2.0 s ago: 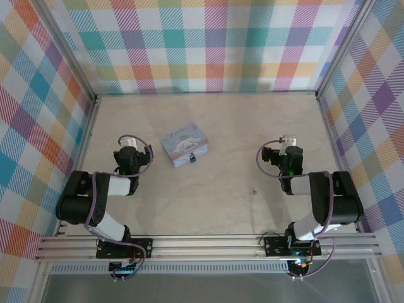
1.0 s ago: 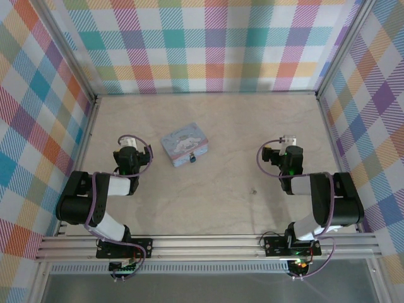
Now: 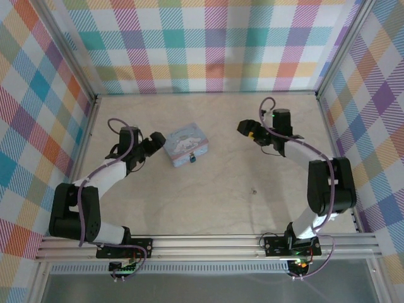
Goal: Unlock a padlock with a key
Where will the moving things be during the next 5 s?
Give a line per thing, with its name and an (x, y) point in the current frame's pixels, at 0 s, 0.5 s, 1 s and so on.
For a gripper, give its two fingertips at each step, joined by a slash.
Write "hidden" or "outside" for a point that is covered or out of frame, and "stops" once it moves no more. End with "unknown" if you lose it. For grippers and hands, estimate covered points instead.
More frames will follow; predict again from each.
light blue tin box: (185, 145) (185, 145) (192, 142) (205, 149) (212, 152) stops
small blue padlock: (193, 158) (193, 158) (198, 156) (205, 164) (212, 167) (213, 168) (213, 168) (213, 168) (213, 168) hidden hidden
small keys on ring: (254, 191) (254, 191) (254, 191) (254, 191) (254, 191) (254, 191) (254, 191) (254, 191) (252, 188) (248, 180) (243, 171)
robot's left gripper: (147, 148)/(161, 138) (165, 151)/(177, 142) (173, 147)/(186, 140) (184, 149)/(197, 143) (191, 150)/(205, 144) (183, 147)/(200, 142) (189, 165)/(205, 165) (200, 182)/(216, 187) (200, 182)/(216, 187) (200, 182)/(217, 186) (199, 170)/(214, 171)
robot's right gripper: (237, 126)/(248, 132) (209, 128)/(217, 132) (204, 132)/(211, 135) (216, 147)/(224, 150) (223, 150)/(232, 153) (236, 144)/(249, 146) (257, 166)/(267, 169) (253, 184)/(261, 187) (252, 188)/(259, 190) (253, 186)/(254, 187) (247, 170)/(248, 170)

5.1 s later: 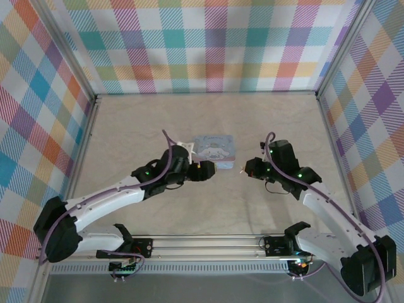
small keys on ring: (242, 170) (230, 164) (218, 158) (216, 159) (215, 159) (216, 157) (217, 155) (217, 155) (219, 159) (220, 166) (220, 167)
robot's left gripper: (198, 164)/(212, 165) (207, 151)/(215, 149) (212, 150)/(216, 149) (213, 150)/(216, 149) (214, 150)/(216, 150) (213, 151)/(216, 150) (215, 153)/(217, 152) (215, 153)/(215, 153) (214, 158)/(214, 158) (216, 167)/(216, 167) (215, 168)/(216, 168)
robot's right gripper: (245, 165)/(245, 165) (227, 155)/(228, 155) (222, 153)/(223, 153) (220, 155)/(220, 155) (219, 154)/(219, 154) (219, 153)/(219, 153) (220, 148)/(220, 148) (220, 148)/(221, 148) (225, 155)/(233, 151) (224, 152)/(228, 151) (221, 159)/(223, 157)

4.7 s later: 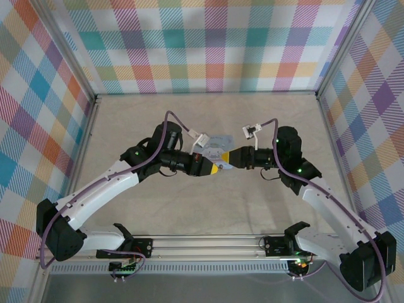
small keys on ring: (220, 167) (220, 167) (219, 165) (217, 163) (218, 156) (218, 150) (217, 149) (216, 147) (215, 150) (215, 153) (214, 156)
robot's left gripper: (216, 168)/(216, 168) (216, 167)/(216, 168) (216, 168)/(216, 168) (209, 158)/(213, 159) (193, 143)/(201, 142) (208, 138)/(212, 136) (213, 140)/(216, 139) (214, 139)/(215, 139) (214, 140)/(214, 140) (210, 148)/(210, 148) (211, 149)/(211, 149)
robot's right gripper: (222, 155)/(224, 153) (220, 161)/(221, 159) (219, 164)/(220, 163) (220, 160)/(220, 160) (224, 146)/(225, 146) (222, 145)/(222, 145) (222, 141)/(222, 141) (221, 142)/(221, 142) (219, 145)/(223, 145) (221, 149)/(233, 147) (218, 154)/(221, 153)

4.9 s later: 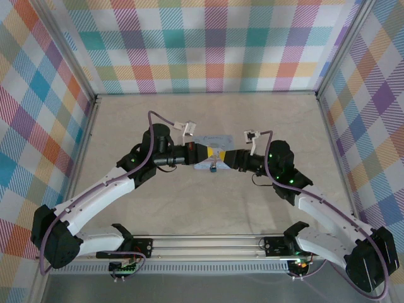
small keys on ring: (215, 156) (214, 155) (213, 154) (212, 155) (211, 155) (211, 156) (213, 157) (218, 154) (230, 149) hidden hidden
robot's left gripper: (211, 149)/(211, 149) (211, 146)/(211, 146) (211, 147)/(211, 147) (211, 147)/(211, 147) (211, 147)/(211, 147) (210, 146)/(210, 146) (204, 145)/(208, 144) (195, 147)/(202, 146) (198, 171)/(208, 169) (205, 155)/(216, 152) (184, 155)/(196, 150)
robot's right gripper: (220, 152)/(224, 151) (216, 152)/(218, 151) (220, 149)/(222, 148) (214, 154)/(215, 152) (213, 154)/(213, 154) (214, 153)/(214, 152) (215, 154)/(215, 154) (220, 155)/(220, 155) (232, 145)/(232, 144) (241, 143)/(241, 143) (240, 133)/(241, 133)

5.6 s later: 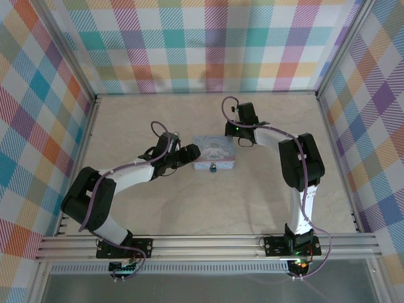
robot's left gripper: (184, 156)/(197, 150) (189, 152)/(201, 146) (177, 154)/(193, 148) (186, 174)/(203, 176) (199, 171)/(217, 177) (208, 169)/(224, 175) (214, 168)/(227, 173) stops
robot's right gripper: (228, 125)/(228, 125) (229, 133)/(229, 133) (236, 128)/(236, 128) (238, 132)/(239, 132) (238, 134)/(238, 134) (235, 134)/(236, 134) (234, 133)/(235, 133) (234, 133)/(234, 133) (234, 133)/(234, 133) (242, 131)/(243, 131) (239, 149)/(240, 149)

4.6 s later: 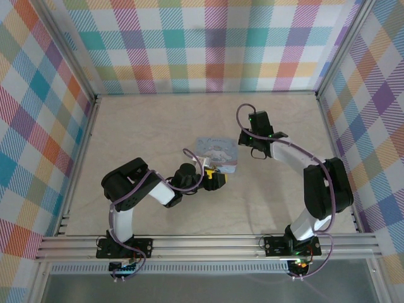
light blue tin box: (216, 155) (214, 155) (213, 155) (212, 155) (212, 155) (214, 152) (217, 149) (218, 146) stops
small blue padlock: (216, 170) (214, 170) (211, 169) hidden hidden hidden hidden hidden (221, 155) stops
small keys on ring: hidden hidden hidden hidden hidden hidden (240, 161) (238, 162) (234, 165) (231, 167) (230, 166)
robot's left gripper: (216, 170)/(226, 174) (217, 170)/(227, 173) (215, 170)/(224, 172) (213, 171)/(217, 171) (213, 171)/(214, 172) (213, 171)/(214, 171) (219, 164)/(220, 164) (222, 158)/(223, 158) stops
robot's right gripper: (244, 134)/(244, 134) (238, 149)/(238, 149) (236, 149)/(237, 149) (236, 151)/(236, 151) (236, 151)/(236, 151) (240, 147)/(240, 147) (244, 155)/(244, 155) (240, 157)/(240, 157) (236, 163)/(236, 163) (234, 164)/(234, 164) (232, 163)/(232, 164)

